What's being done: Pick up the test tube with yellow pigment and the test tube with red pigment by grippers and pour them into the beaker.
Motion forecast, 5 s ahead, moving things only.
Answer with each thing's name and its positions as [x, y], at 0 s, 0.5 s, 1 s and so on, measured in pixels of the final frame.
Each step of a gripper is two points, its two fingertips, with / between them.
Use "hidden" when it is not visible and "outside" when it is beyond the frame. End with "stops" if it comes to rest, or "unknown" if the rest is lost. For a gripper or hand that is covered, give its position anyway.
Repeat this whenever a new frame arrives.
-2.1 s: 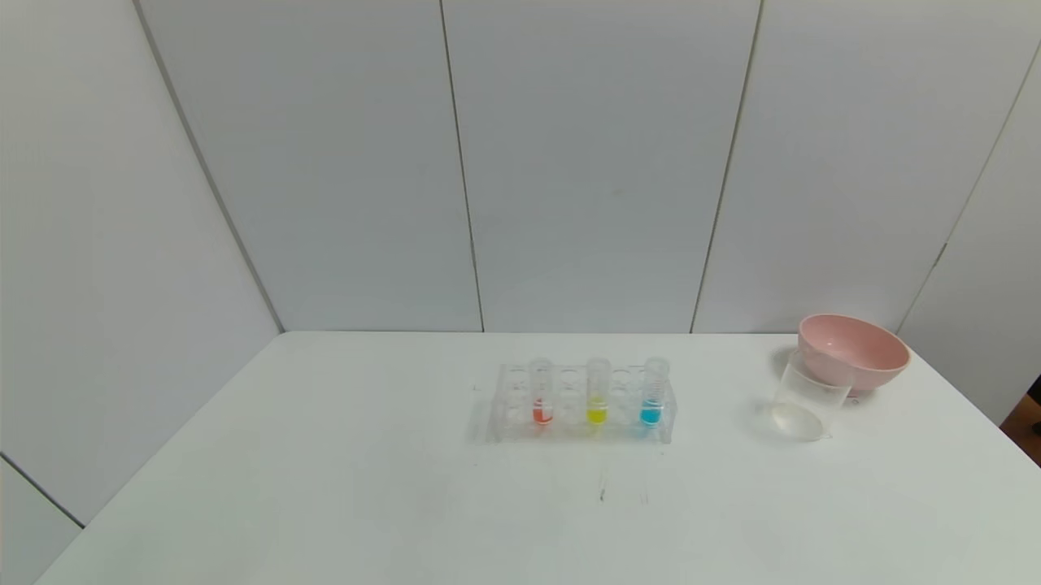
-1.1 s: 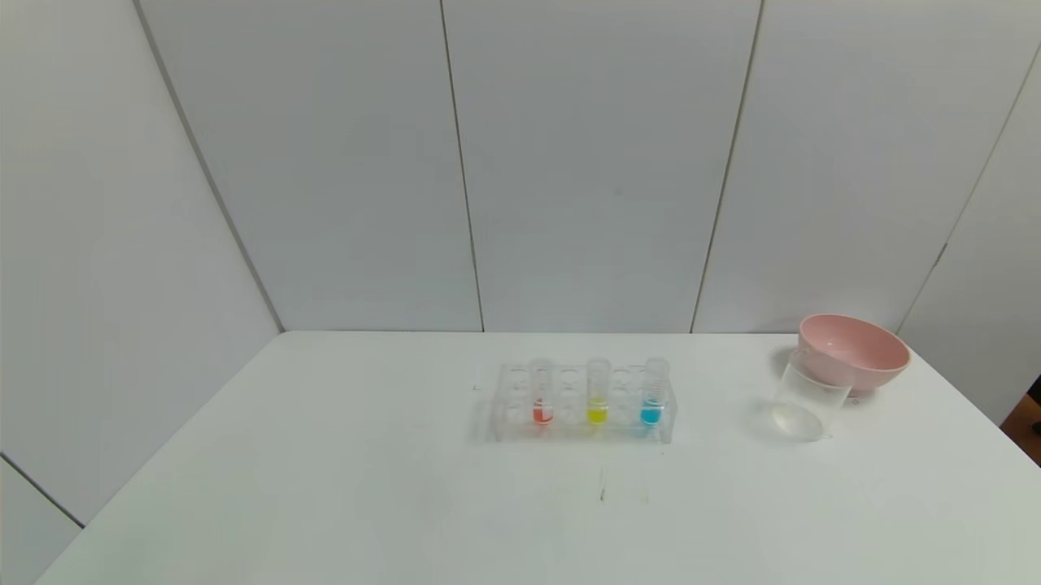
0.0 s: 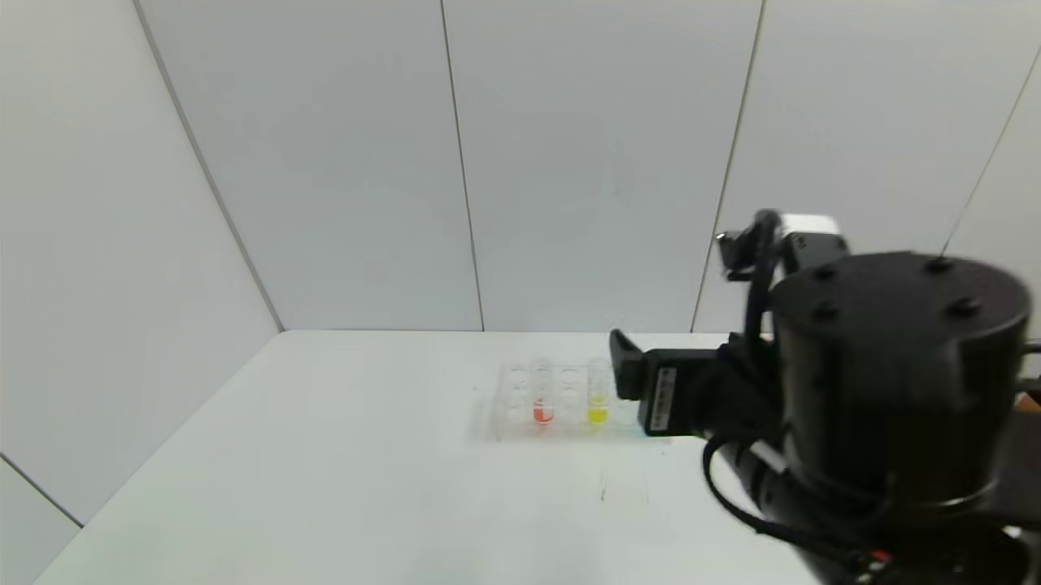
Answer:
robot's right gripper: [622, 340]/[733, 341] [515, 398]/[614, 386] [518, 419]/[601, 410] [513, 390]/[588, 385] [514, 385]/[584, 381] [518, 382]/[587, 378] [534, 379]/[571, 377] [542, 381]/[561, 380] [542, 372]/[561, 371] [542, 340]/[561, 338] [550, 292]/[571, 290]

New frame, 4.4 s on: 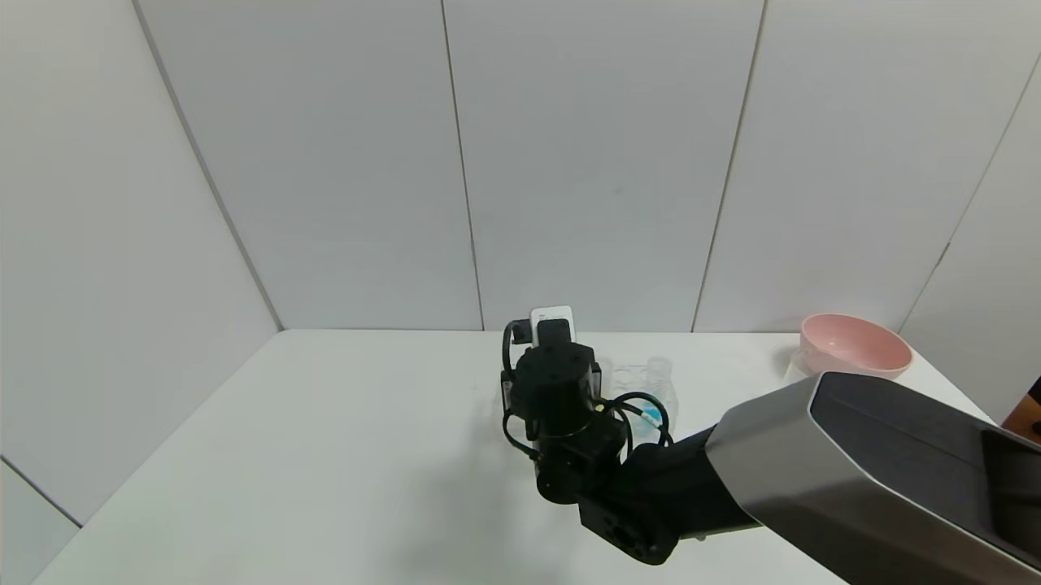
test tube with red pigment: hidden hidden hidden [787, 236] [900, 245] [924, 262] [906, 278] [904, 290] [887, 294] [883, 303] [881, 305]
robot's right gripper: [542, 350]/[561, 348] [540, 302]/[561, 300] [634, 236]/[657, 236] [782, 224]/[805, 223] [919, 234]/[944, 230] [906, 259]/[927, 250] [879, 280]/[896, 267] [885, 300]/[899, 284] [865, 302]/[878, 286] [864, 312]/[875, 295] [859, 317]/[869, 300]

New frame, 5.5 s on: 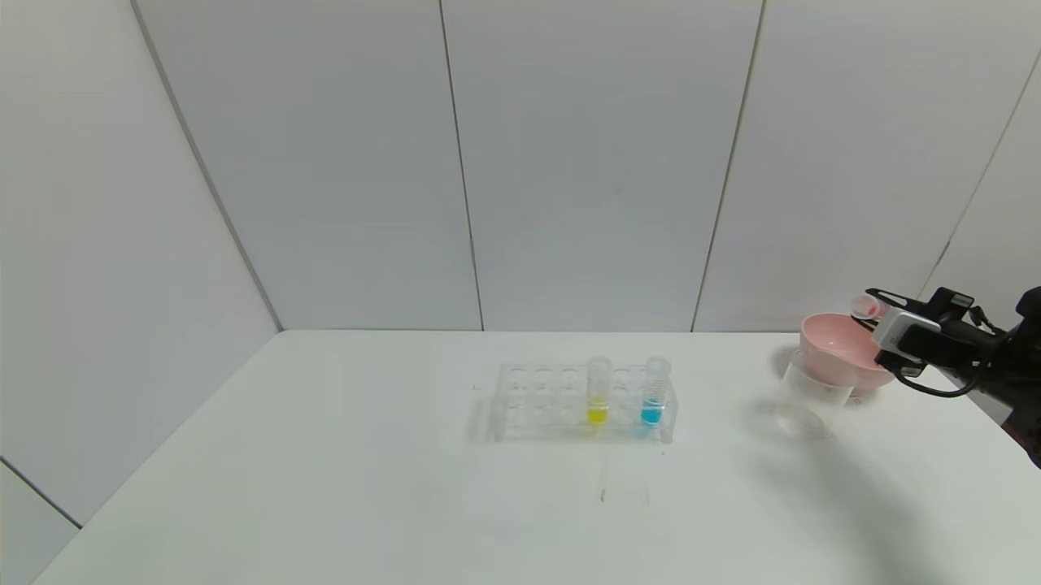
test tube with red pigment: [878, 305] [874, 306] [871, 307] [873, 307] [867, 306] [870, 311] [875, 307] [885, 291] [895, 276] [901, 270] [884, 314]
robot's right gripper: [858, 315]/[868, 298] [855, 315]/[865, 297] [850, 315]/[858, 298] [855, 314]/[861, 297] [849, 315]/[854, 298] [851, 323]/[856, 306] [855, 317]/[859, 301] [856, 315]/[859, 299] [867, 291]/[877, 274] [880, 254]/[902, 247] [874, 288]/[900, 284]

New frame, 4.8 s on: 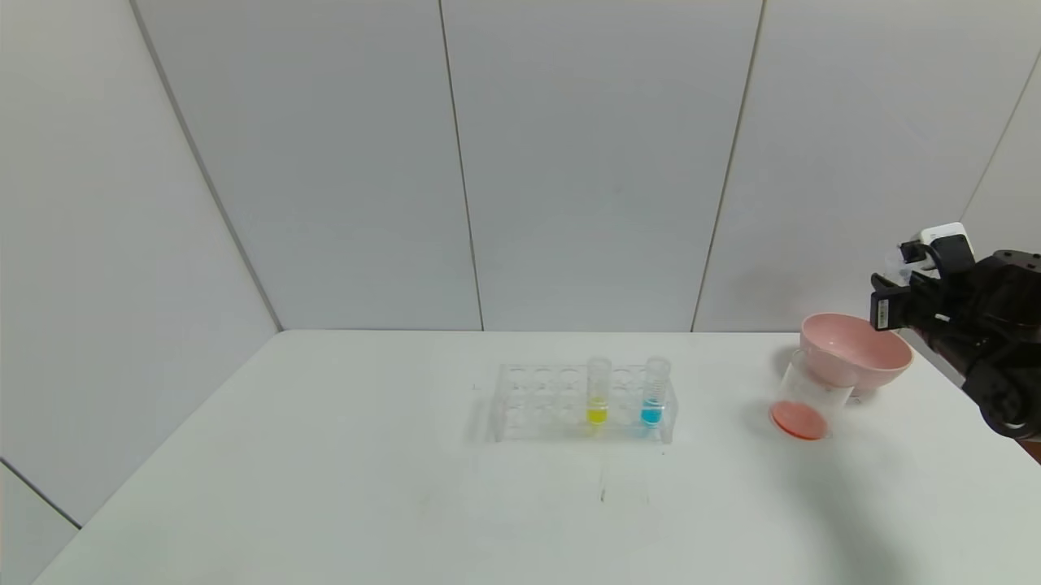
test tube with red pigment: [896, 289] [866, 348] [856, 356] stops
robot's right gripper: [877, 282]/[898, 278] [861, 297]/[908, 291] [858, 290]/[923, 285] [818, 333]/[891, 326] [792, 389]/[868, 388] [712, 427]/[793, 410] [635, 437]/[721, 418] [573, 414]/[651, 399] [565, 391]/[635, 382] [578, 387]/[620, 384] [590, 389]/[608, 388]

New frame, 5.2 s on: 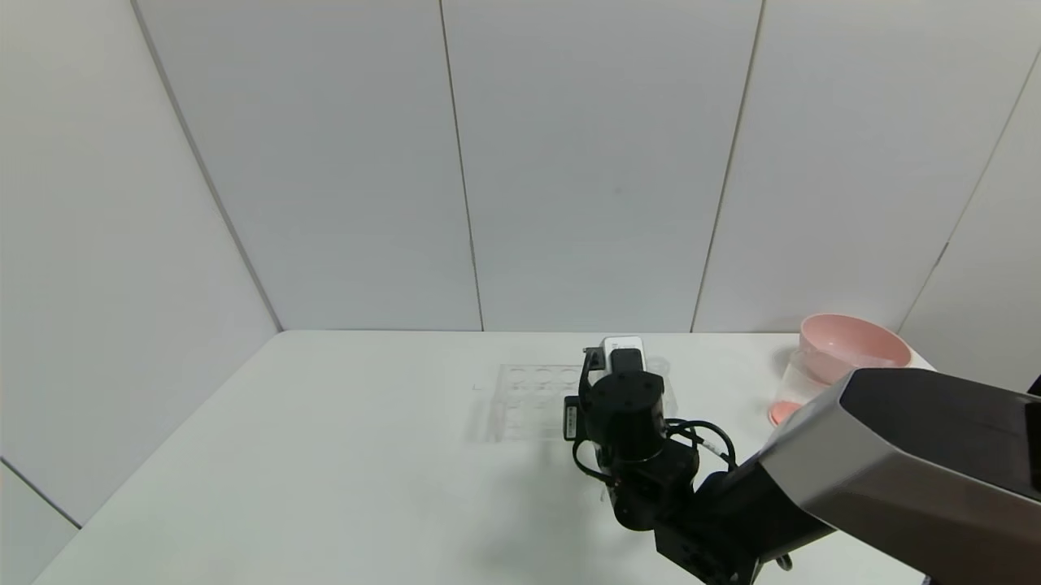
test tube with yellow pigment: hidden hidden [698, 265] [791, 267] [947, 271] [923, 279] [906, 289] [895, 305] [884, 318] [877, 314] [871, 309]
robot's right gripper: [589, 382]/[607, 381] [586, 334]/[606, 334] [627, 277]/[648, 278] [800, 256]/[822, 256] [926, 275]/[949, 271] [906, 282]/[926, 271] [890, 302]/[907, 287] [880, 316]/[893, 299] [874, 327]/[883, 310] [867, 325]/[874, 307] [864, 314]/[870, 297]

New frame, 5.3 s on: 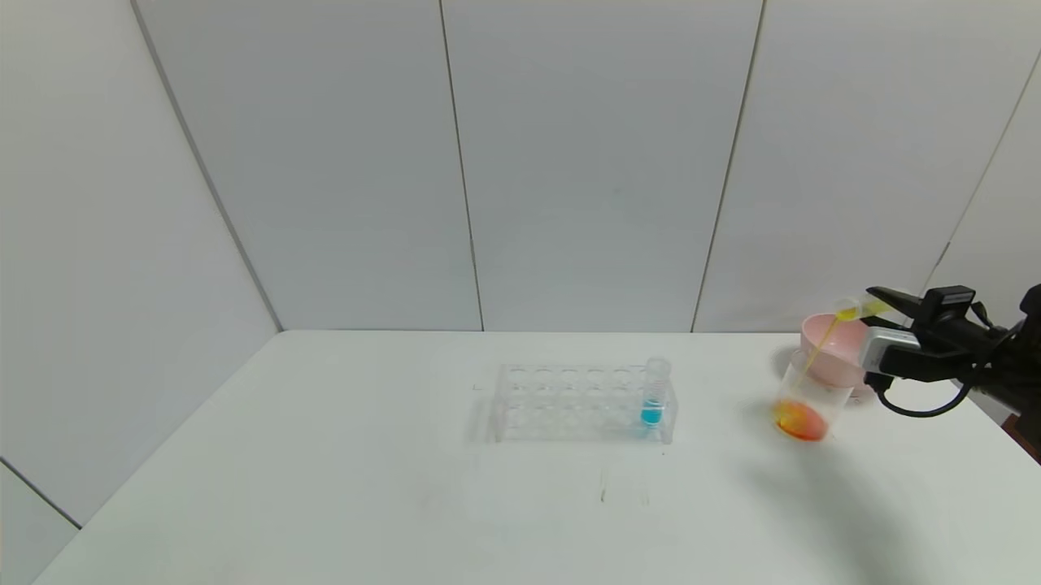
test tube with yellow pigment: [867, 307] [871, 306] [873, 305] [874, 305] [875, 305] [881, 289] [899, 271] [893, 311] [879, 357] stops
robot's right gripper: [864, 314]/[870, 297] [868, 314]/[874, 297] [871, 314]/[876, 297] [870, 314]/[875, 297] [871, 315]/[875, 298] [867, 308]/[875, 290] [883, 266]/[902, 255] [876, 284]/[899, 279] [857, 296]/[911, 288] [906, 252]/[985, 246] outside

